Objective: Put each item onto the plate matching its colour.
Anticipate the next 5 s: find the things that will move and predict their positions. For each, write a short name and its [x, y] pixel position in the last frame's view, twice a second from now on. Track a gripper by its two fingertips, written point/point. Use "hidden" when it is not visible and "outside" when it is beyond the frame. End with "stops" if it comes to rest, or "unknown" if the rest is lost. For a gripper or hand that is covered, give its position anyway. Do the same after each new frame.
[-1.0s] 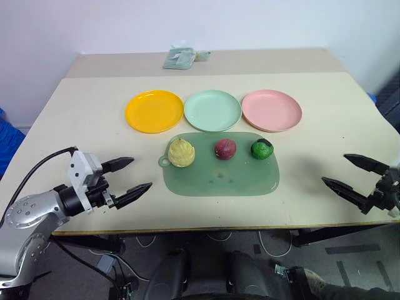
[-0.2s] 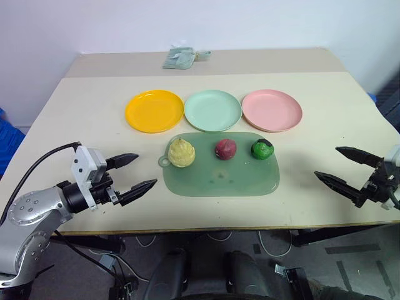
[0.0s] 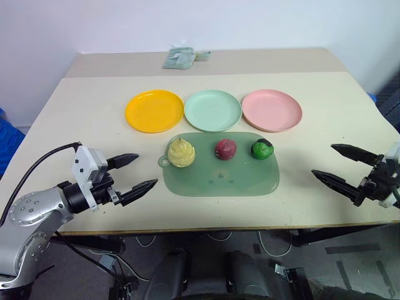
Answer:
yellow pear: [181, 153] [181, 153] [181, 153] [169, 132] [153, 105] [147, 109] [142, 110] stops
dark red fruit: [226, 149] [226, 149] [226, 149] [226, 149] [226, 149] [226, 149] [221, 148] [221, 148] [221, 148] [221, 148] [228, 134]
left gripper: [139, 155]/[158, 179] [159, 144]/[181, 162] [176, 140]/[196, 146] [161, 123]/[185, 126] [143, 102]/[166, 101] [127, 107]/[161, 103] [151, 108]/[175, 118] [148, 166]/[160, 196] [146, 176]/[158, 208] [146, 175]/[159, 207] [150, 163]/[165, 193]
right gripper: [330, 145]/[311, 170] [283, 141]/[271, 172] [267, 139]/[256, 172] [267, 135]/[253, 167] [267, 131]/[252, 163] [258, 127]/[244, 157] [246, 127]/[232, 156] [227, 128]/[212, 154] [219, 130]/[209, 154] [219, 136]/[211, 152] [226, 122]/[218, 138]

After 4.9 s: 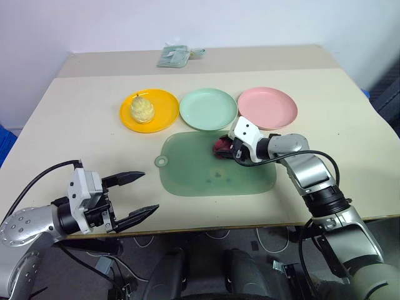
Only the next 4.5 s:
dark red fruit: [223, 148] [247, 79] [251, 108] [261, 116] [261, 117] [264, 117] [260, 117] hidden [263, 116] [263, 117]
green lime: hidden [259, 148] [256, 147] [258, 147] [256, 147] [257, 147] [252, 139] [221, 109] [214, 115] [208, 119]
left gripper: [146, 173]/[159, 205] [168, 124]/[190, 146] [179, 117]/[205, 133] [177, 135]/[199, 153] [174, 155]/[189, 182] [174, 160]/[186, 191] [169, 157]/[185, 186] [160, 146]/[182, 163] [147, 146]/[173, 159] [144, 139]/[171, 153]
right gripper: [220, 137]/[214, 152] [249, 65]/[237, 79] [255, 98]/[242, 107] [270, 76]/[250, 93] [271, 122]/[254, 139] [259, 135]/[246, 149] [251, 129]/[239, 142] [219, 100]/[209, 111] [218, 96]/[201, 108] [229, 76]/[210, 93]

